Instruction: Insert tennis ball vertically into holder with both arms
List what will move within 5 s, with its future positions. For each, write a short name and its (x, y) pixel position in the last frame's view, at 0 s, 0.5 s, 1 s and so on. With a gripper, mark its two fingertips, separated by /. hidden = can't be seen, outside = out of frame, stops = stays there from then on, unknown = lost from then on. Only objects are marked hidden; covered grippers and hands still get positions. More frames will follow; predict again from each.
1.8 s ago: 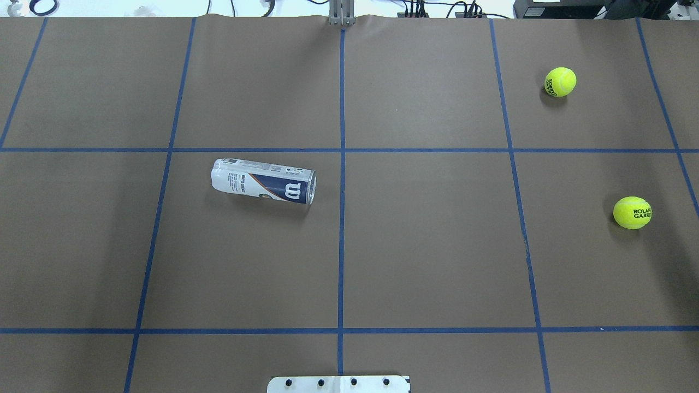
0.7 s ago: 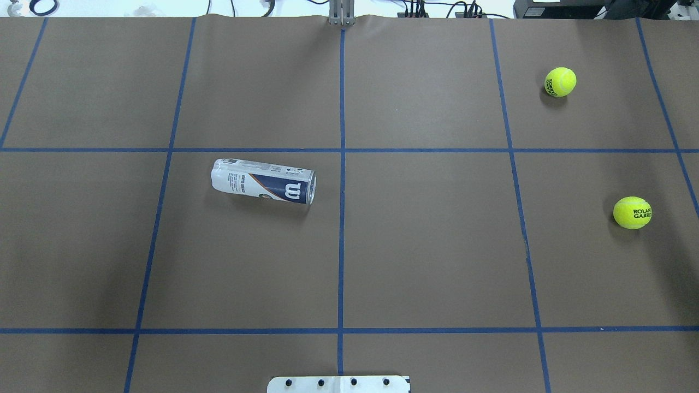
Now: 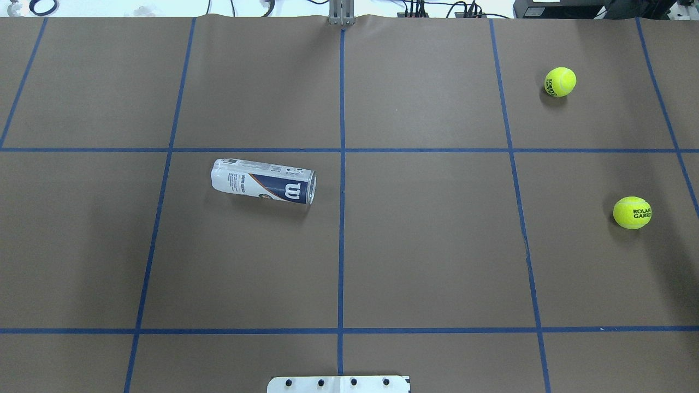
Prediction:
robot's left gripper: outside (17, 24)/(50, 53) (146, 21)/(172, 56) (258, 77)/(270, 118) (295, 122)/(292, 166) (307, 156)/(304, 199) (306, 166)/(303, 207) (307, 166)/(304, 205) (307, 167)/(305, 206) stops

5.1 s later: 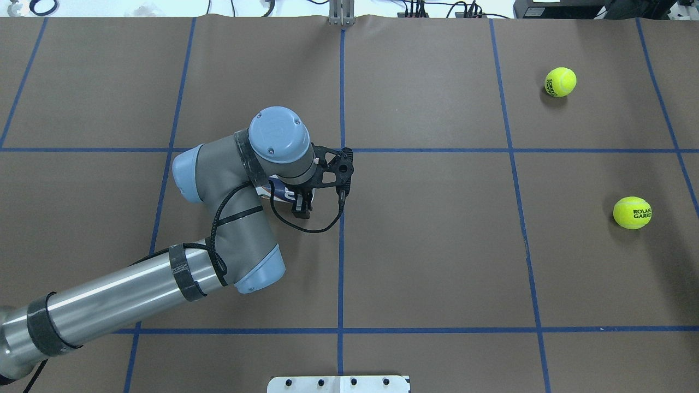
tennis ball can: (263, 182) (267, 177) (282, 164) (317, 145) (353, 127) (376, 117) (371, 131) (366, 145) (362, 155) stops
robot's left gripper: (310, 172)/(305, 207) (311, 169)/(306, 200) (325, 151)/(320, 185) (363, 116)/(368, 155) (399, 84)/(415, 125) (377, 75)/(396, 111) (349, 90)/(366, 122) (358, 115)/(375, 145) stops
robot's right gripper: outside outside outside outside outside outside outside (697, 121)/outside (650, 131)/(693, 130) (633, 160)/(675, 157) (628, 195)/(668, 193)

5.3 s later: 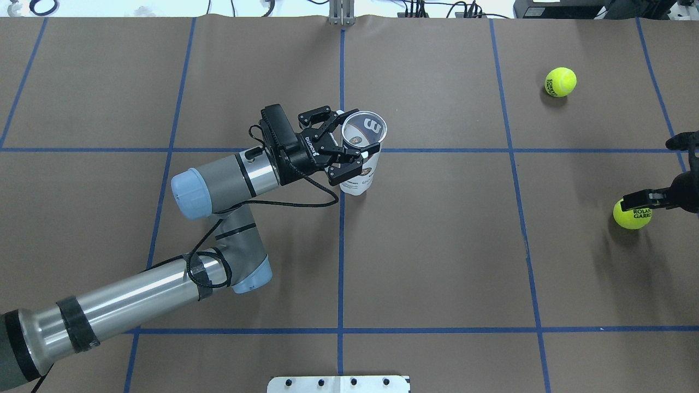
yellow Roland Garros tennis ball: (632, 213) (634, 212) (615, 191) (586, 156) (514, 97) (425, 71) (357, 86) (356, 107) (359, 114) (360, 120) (355, 133)
robot's right gripper: (620, 204)/(661, 202) (614, 212)/(653, 208) (605, 209)/(633, 206) (567, 156)/(595, 156) (499, 89)/(534, 97) (384, 61)/(423, 77) (329, 82)/(368, 94) (335, 107)/(373, 116) (342, 113)/(379, 121) (342, 115)/(379, 122) (333, 113)/(384, 123)

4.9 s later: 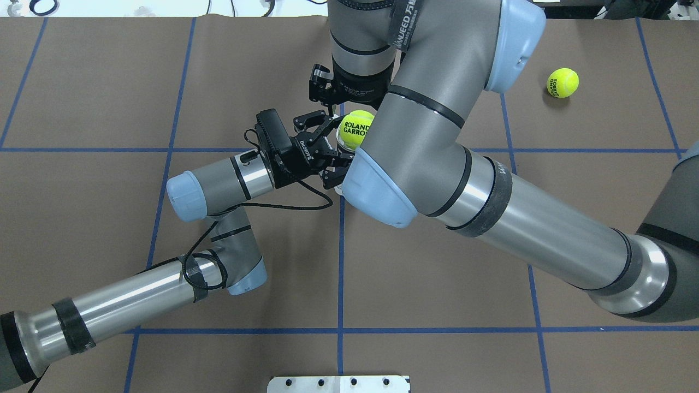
yellow Roland Garros tennis ball: (357, 130) (351, 142) (348, 178) stops
yellow tennis ball: (562, 83) (562, 83) (562, 83) (562, 83) (562, 83) (563, 83) (565, 84) (568, 84) (566, 77) (545, 56) (500, 42)
robot's left gripper: (353, 119)/(371, 148) (350, 115)/(369, 146) (342, 110)/(364, 146) (339, 113)/(361, 149) (339, 118)/(360, 154) stops
robot's right gripper: (334, 113)/(385, 123) (332, 113)/(384, 123) (339, 116)/(391, 125) (386, 112)/(437, 114) (489, 90)/(533, 82) (535, 79)/(571, 68) (554, 88)/(588, 71) (545, 92)/(578, 73) (553, 91)/(577, 78) (525, 67)/(550, 61) (476, 50)/(504, 54)

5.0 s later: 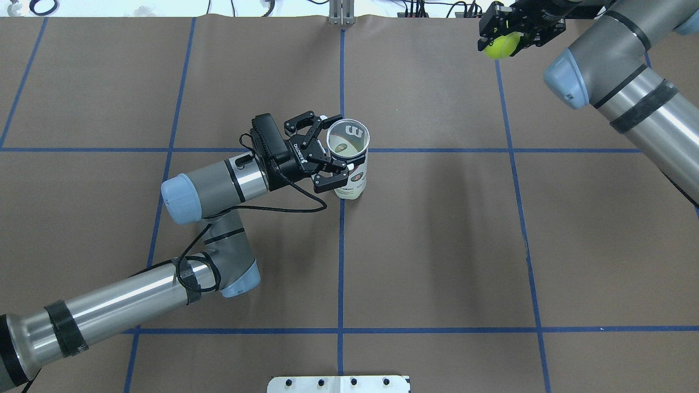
yellow tennis ball: (501, 42) (438, 78) (375, 118) (366, 133) (357, 148) (351, 160) stops
robot's left gripper: (341, 120)/(362, 156) (343, 120)/(365, 156) (345, 122)/(366, 158) (346, 126)/(367, 162) (347, 127)/(368, 163) (348, 125)/(369, 161) (352, 115)/(374, 153) (315, 82)/(339, 120) (212, 62)/(243, 99) (92, 36)/(125, 73) outside/(23, 70)
robot's right gripper: (477, 49)/(505, 54) (406, 84)/(440, 92) (351, 120)/(388, 128) (334, 128)/(371, 135) (325, 125)/(377, 134) (368, 105)/(418, 108) (511, 72)/(555, 60) (611, 75)/(650, 62) outside outside outside

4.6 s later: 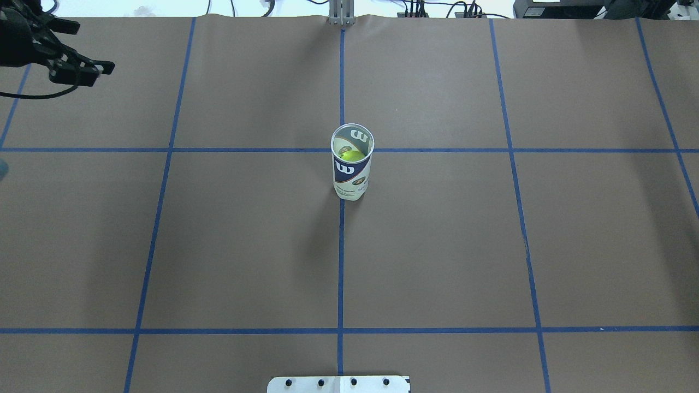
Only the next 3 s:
robot's left gripper: (77, 31)/(111, 68) outside/(8, 77) outside outside outside stops

